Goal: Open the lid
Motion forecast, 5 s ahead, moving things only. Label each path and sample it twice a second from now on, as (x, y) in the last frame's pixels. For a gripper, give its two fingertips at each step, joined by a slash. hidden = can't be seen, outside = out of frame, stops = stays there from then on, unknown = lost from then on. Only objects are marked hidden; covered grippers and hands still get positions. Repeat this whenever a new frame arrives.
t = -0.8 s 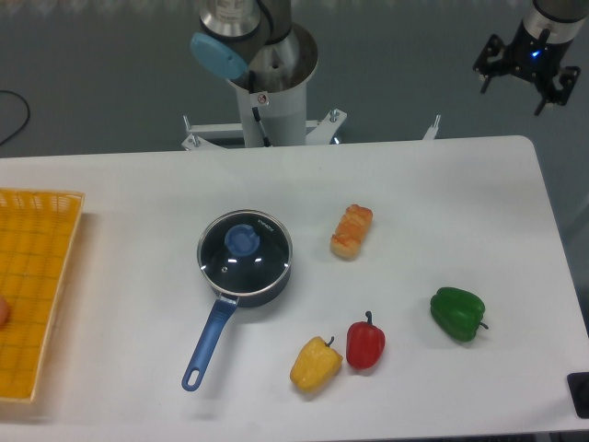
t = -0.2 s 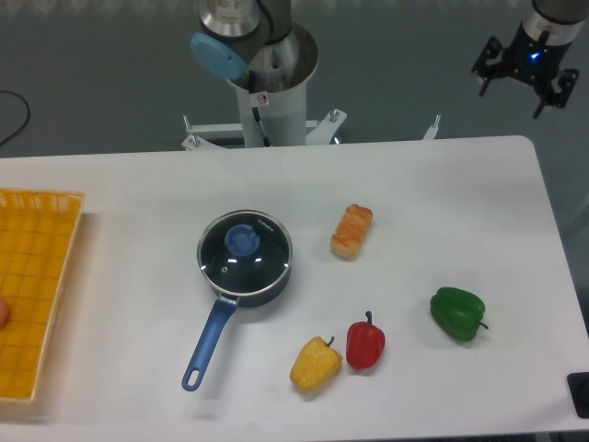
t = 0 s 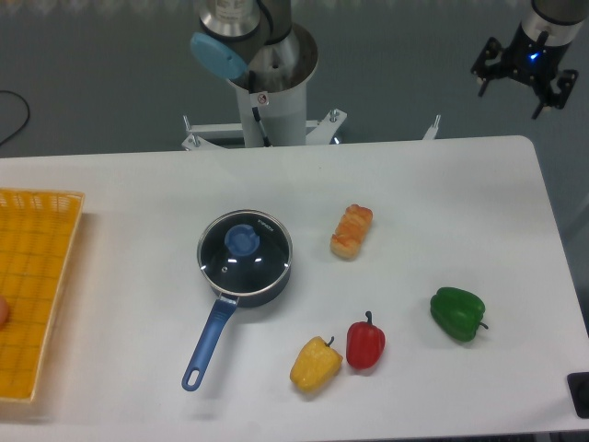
gripper: (535, 112)/(485, 92) (528, 117)/(478, 96) (511, 113)/(458, 96) (452, 121)/(400, 102) (382, 154)/(334, 130) (325, 198)/(282, 172) (289, 224)/(250, 195) (260, 233)/(225, 201) (253, 247)/(220, 214) (259, 257)/(227, 223) (266, 262)/(233, 228)

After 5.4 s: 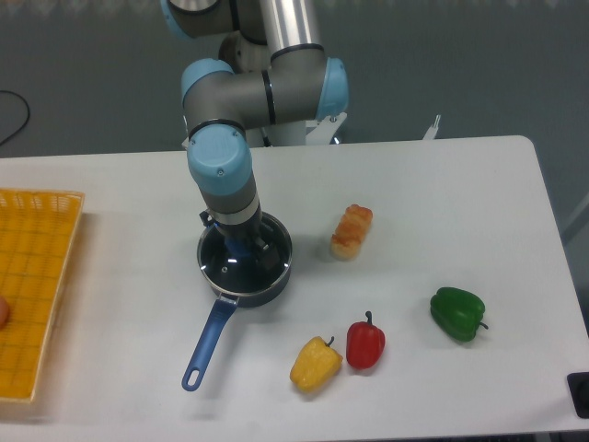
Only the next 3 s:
glass lid with blue knob: (245, 252) (246, 253) (248, 255) (248, 255) (249, 255) (265, 245) (300, 229)
gripper: (264, 260)/(232, 227) (264, 262)/(233, 229) (261, 259)/(238, 234) (260, 259)/(237, 235) (261, 258)/(239, 234) (277, 246)/(255, 222) (311, 230)/(288, 205)

